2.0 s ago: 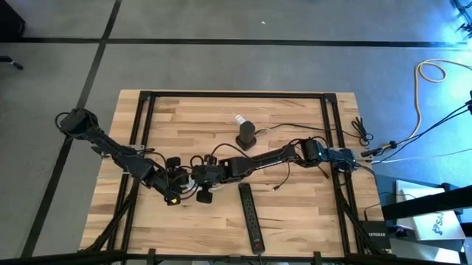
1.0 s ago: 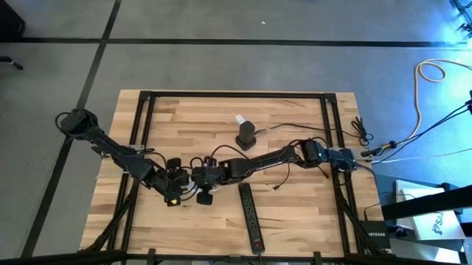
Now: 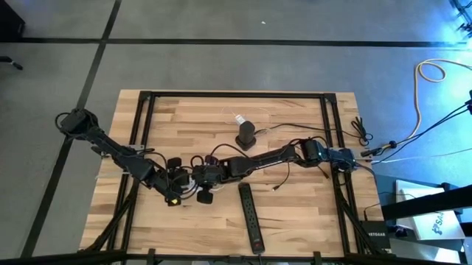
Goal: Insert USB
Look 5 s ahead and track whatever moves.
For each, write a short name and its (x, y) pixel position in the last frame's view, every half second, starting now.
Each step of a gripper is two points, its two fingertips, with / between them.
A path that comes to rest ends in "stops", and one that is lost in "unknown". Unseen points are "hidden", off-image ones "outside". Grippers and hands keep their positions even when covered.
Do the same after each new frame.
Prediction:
coiled white cable: (211, 180) (211, 180) (211, 180) (211, 180) (208, 175) (208, 170) (208, 166) stops
robot's right gripper: (199, 184)/(199, 184) (198, 183)/(198, 183) (199, 184)/(199, 184) (196, 184)/(196, 184) (192, 186)/(194, 179) (195, 191)/(197, 183) (220, 198)/(223, 191) (263, 192)/(267, 186) (307, 190)/(312, 185) (315, 185)/(321, 180) (322, 184)/(327, 179)

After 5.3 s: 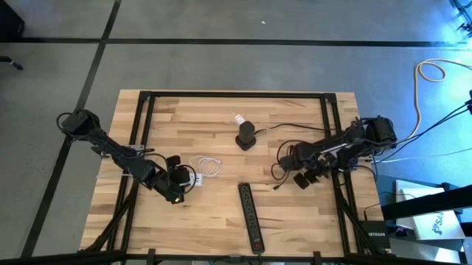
black USB cable: (298, 163) (298, 163) (298, 163) (297, 163) (297, 163) (294, 163) (277, 160) (261, 157) (242, 156) (216, 157) (191, 159)
coiled white cable: (209, 166) (209, 166) (209, 166) (209, 166) (209, 166) (209, 166) (208, 167) (208, 167) (207, 168) (205, 171) (203, 174)
robot's left gripper: (188, 176)/(189, 184) (188, 176)/(189, 184) (189, 175)/(189, 183) (189, 175)/(190, 183) (189, 176)/(190, 184) (190, 176)/(191, 184) (190, 176)/(191, 184) (191, 176)/(192, 184) (191, 176)/(192, 184) (192, 176)/(192, 185) (195, 180)/(192, 196)
robot's right gripper: (320, 181)/(325, 177) (317, 181)/(323, 178) (318, 177)/(324, 174) (302, 170)/(305, 168) (315, 178)/(317, 177) (282, 164)/(284, 163) (276, 157)/(277, 157) (260, 158)/(262, 158) (246, 153)/(246, 153) (218, 157)/(219, 156) (214, 162)/(216, 159)

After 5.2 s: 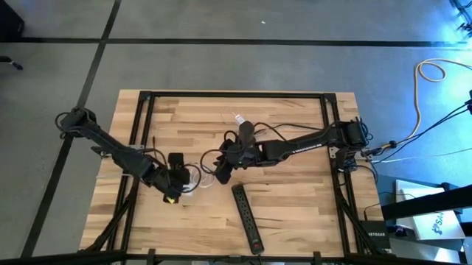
black USB cable: (181, 160) (179, 163) (177, 166) (176, 166) (176, 166) (176, 165) (180, 149) (180, 175) (186, 209) (186, 221) (186, 224)
robot's left gripper: (188, 170)/(186, 186) (173, 160)/(170, 175) (173, 159)/(172, 170) (174, 161)/(173, 169) (174, 165)/(173, 170) (172, 166)/(172, 166) (168, 146)/(168, 146) (175, 158)/(175, 158) (172, 196)/(172, 196) (169, 211)/(169, 211) (169, 211)/(169, 211)
robot's right gripper: (214, 164)/(217, 160) (214, 165)/(217, 161) (214, 164)/(217, 160) (214, 164)/(217, 160) (214, 164)/(217, 160) (214, 163)/(217, 160) (214, 160)/(217, 157) (216, 161)/(219, 157) (204, 183)/(205, 178) (197, 200)/(196, 195) (194, 209)/(193, 200)

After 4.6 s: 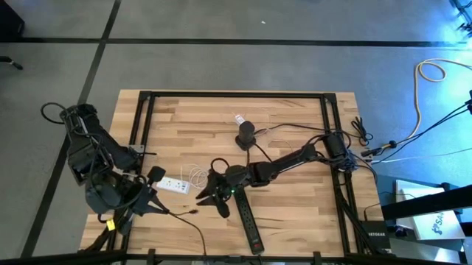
black USB cable: (186, 223) (187, 224) (196, 204) (206, 183) (208, 175) (206, 176) (204, 178) stops
robot's left gripper: (169, 211)/(169, 211) (170, 211)/(170, 211) (183, 184)/(183, 184) (189, 172)/(189, 172) (189, 173)/(189, 173) (190, 174)/(190, 174) (188, 177)/(188, 178) stops
robot's right gripper: (197, 206)/(196, 202) (193, 208)/(191, 197) (203, 189)/(207, 179) (206, 192)/(210, 184) (206, 183)/(211, 175) (204, 179)/(208, 173) stops

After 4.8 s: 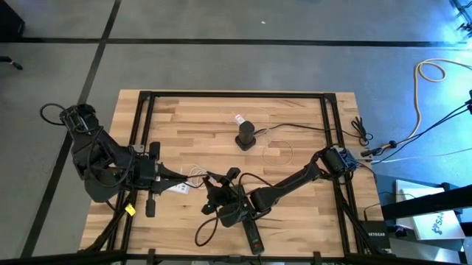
black USB cable: (204, 179) (204, 179) (205, 179) (204, 170) (199, 161) (186, 165) (186, 168) (184, 166) (184, 166) stops
robot's left gripper: (188, 177)/(188, 177) (188, 177)/(188, 177) (188, 177)/(188, 177) (184, 174)/(182, 186) (165, 171)/(160, 190) (168, 172)/(169, 188) (168, 176)/(169, 192) (167, 177)/(167, 191) (171, 178)/(169, 192) (179, 182)/(179, 193) (178, 181)/(177, 192)
robot's right gripper: (203, 177)/(207, 172) (203, 176)/(206, 172) (204, 176)/(204, 176) (201, 181)/(201, 181) (186, 191)/(186, 191) (184, 188)/(184, 188) (184, 188)/(184, 187) (181, 186)/(182, 186) (179, 190)/(179, 190) (185, 189)/(185, 189) (188, 186)/(188, 185)

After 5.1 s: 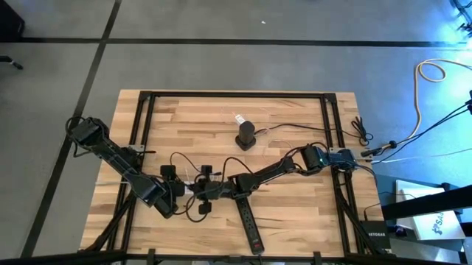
robot's right gripper: (188, 187)/(188, 186) (188, 186)/(188, 186) (192, 187)/(192, 187) (188, 187)/(188, 186) (189, 190)/(189, 189) (192, 191)/(192, 190) (193, 192)/(193, 191) (193, 192)/(194, 189) (189, 195)/(190, 187) (187, 195)/(188, 187) (184, 195)/(186, 187)

